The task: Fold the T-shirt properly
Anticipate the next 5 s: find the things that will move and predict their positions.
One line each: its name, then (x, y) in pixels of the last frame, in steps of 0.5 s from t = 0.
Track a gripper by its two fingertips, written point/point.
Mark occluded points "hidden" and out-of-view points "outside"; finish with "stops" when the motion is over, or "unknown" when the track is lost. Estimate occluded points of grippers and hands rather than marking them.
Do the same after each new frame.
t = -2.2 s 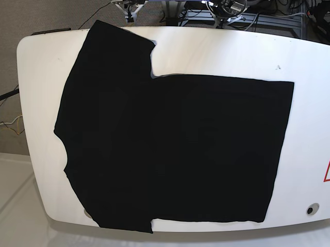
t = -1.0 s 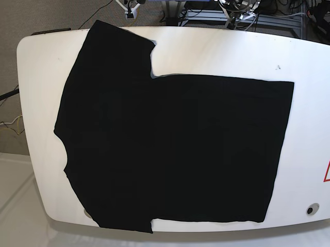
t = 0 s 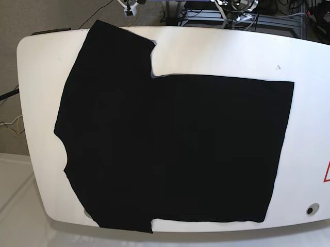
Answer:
robot's left gripper: (226, 20)/(226, 20) (231, 8)/(230, 8) (231, 9)/(231, 9) (233, 12)/(233, 12) (238, 9)/(237, 9) (240, 14)/(239, 13) (239, 22)/(238, 22) (267, 47)/(257, 44) (276, 53)/(261, 48) (290, 61)/(275, 57) (295, 70)/(280, 67)
robot's right gripper: outside outside outside outside outside outside (92, 2)/(92, 3) (91, 22)/(91, 22) (97, 35)/(87, 36) (99, 52)/(92, 52) (101, 50)/(95, 50)

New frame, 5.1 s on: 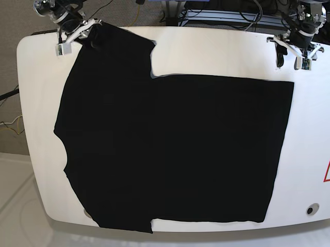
robot's left gripper: (295, 70)/(280, 67) (291, 64)/(276, 61) (291, 65)/(276, 62) (301, 74)/(287, 75) (308, 70)/(296, 73) (308, 71)/(297, 74) (307, 75)/(297, 79) (305, 74)/(294, 79) (301, 72)/(291, 76) (296, 74)/(285, 78) (291, 74)/(281, 78)
robot's right gripper: (101, 49)/(95, 50) (104, 39)/(95, 40) (96, 42)/(86, 42) (94, 41)/(83, 41) (94, 41)/(83, 41) (98, 41)/(87, 41) (101, 41)/(91, 41) stops

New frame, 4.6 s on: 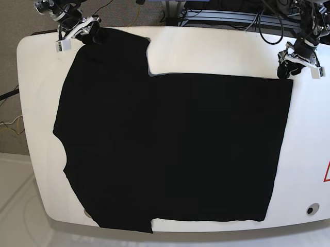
robot's left gripper: (294, 76)/(284, 79) (292, 75)/(282, 79) (296, 77)/(287, 81) (298, 77)/(288, 83) (296, 79)/(288, 85) (292, 81)/(283, 86) (286, 85)/(277, 89) (280, 87)/(275, 89) (279, 88)/(279, 88) stops

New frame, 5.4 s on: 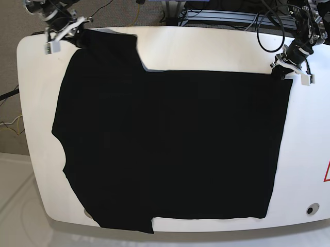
black T-shirt: (166, 136) (159, 126) (155, 120) (155, 121) (156, 122) stops
robot's left gripper: (278, 80)/(278, 80) (286, 72)/(286, 72) (286, 67)/(286, 67) (281, 77)/(280, 77) (288, 73)/(277, 74) (291, 74)/(281, 76) (284, 71)/(275, 72) (285, 67)/(275, 68) (286, 67)/(275, 69) (284, 66)/(274, 67) (283, 62)/(274, 64)
robot's right gripper: (86, 47)/(85, 47) (76, 35)/(75, 35) (75, 34)/(75, 34) (73, 51)/(72, 51) (74, 48)/(73, 48) (78, 50)/(77, 50) (75, 57)/(75, 57) (73, 61)/(73, 61) stops

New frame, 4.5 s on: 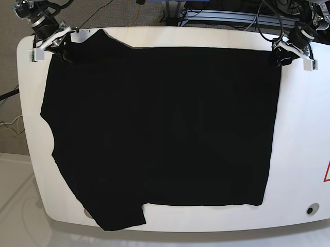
robot's left gripper: (284, 66)/(274, 67) (283, 62)/(274, 64) (277, 55)/(269, 57) (277, 56)/(268, 57) (273, 57)/(272, 57) (271, 57)/(270, 57) (268, 54)/(268, 54) (278, 58)/(274, 58) (276, 72)/(274, 72) (274, 82)/(274, 82) (278, 74)/(278, 74)
robot's right gripper: (74, 61)/(73, 61) (74, 61)/(73, 61) (74, 61)/(73, 61) (73, 63)/(72, 63) (73, 63)/(72, 63) (73, 63)/(72, 63) (72, 63)/(71, 63) (71, 66)/(70, 66) (69, 78)/(68, 78) (70, 86)/(70, 86) (69, 82)/(68, 82)

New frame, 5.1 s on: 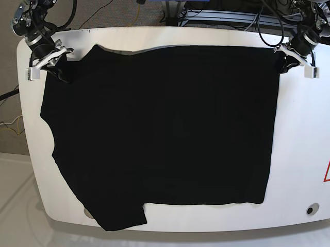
robot's left gripper: (280, 74)/(279, 74) (281, 74)/(281, 74) (284, 83)/(284, 83) (284, 71)/(275, 72) (290, 74)/(282, 74) (290, 77)/(279, 76) (299, 61)/(283, 63) (297, 58)/(289, 59) (282, 56)/(281, 56) (275, 52)/(262, 52) (275, 54)/(265, 55)
robot's right gripper: (69, 81)/(68, 81) (67, 83)/(66, 83) (65, 88)/(64, 88) (66, 86)/(65, 86) (64, 89)/(64, 89) (69, 89)/(68, 89) (65, 86)/(64, 86) stops

